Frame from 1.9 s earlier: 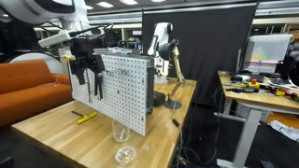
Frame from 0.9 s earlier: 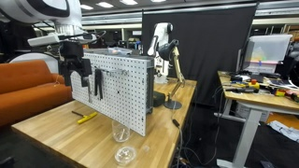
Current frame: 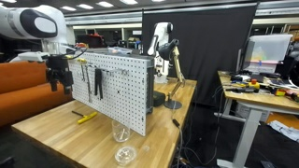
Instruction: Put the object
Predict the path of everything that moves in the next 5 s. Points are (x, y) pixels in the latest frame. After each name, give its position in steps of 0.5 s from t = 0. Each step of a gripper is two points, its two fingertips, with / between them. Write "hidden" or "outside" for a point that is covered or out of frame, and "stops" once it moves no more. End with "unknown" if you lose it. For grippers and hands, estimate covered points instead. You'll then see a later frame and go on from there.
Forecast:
gripper: (68, 94)/(55, 91) (70, 94)/(59, 92) (66, 100)/(58, 97) (63, 100)/(58, 96) (63, 100)/(58, 95) (62, 97)/(63, 91) (62, 97)/(63, 91) (63, 102)/(69, 95) (60, 108)/(68, 102) (60, 108)/(68, 102) (72, 109)/(80, 102)

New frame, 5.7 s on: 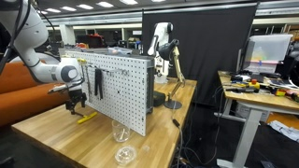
yellow T-handle hex key: (85, 117) (85, 117) (85, 117) (85, 116) (86, 116) (83, 108) (73, 109) (74, 101) (70, 97) (66, 92) (65, 92)
gripper: (74, 114)/(83, 107) (74, 117)/(84, 110) (75, 118)/(84, 112) (78, 117)/(83, 114) (81, 115)/(81, 115) (79, 109)/(80, 108) (66, 111)/(67, 111) (70, 103)/(70, 102) (69, 98)/(69, 98) (63, 94)/(62, 94) (63, 95)/(62, 95)

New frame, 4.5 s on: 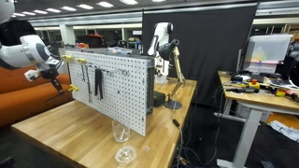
yellow T-handle hex key: (65, 91) (65, 92) (61, 89) (60, 83) (68, 75) (71, 74) (74, 76) (76, 78) stops
gripper: (63, 94)/(62, 94) (63, 95)/(62, 95) (58, 92)/(58, 92) (57, 85)/(57, 85) (67, 77)/(66, 77) (70, 77)/(70, 77) (71, 77)/(71, 77) (75, 82)/(75, 82) (78, 84)/(75, 83) (76, 86)/(70, 84) (76, 86)/(70, 84)

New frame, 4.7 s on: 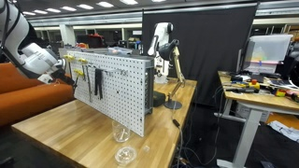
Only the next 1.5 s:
gripper: (76, 86)/(70, 84) (76, 86)/(69, 84) (73, 91)/(66, 89) (70, 94)/(62, 92)

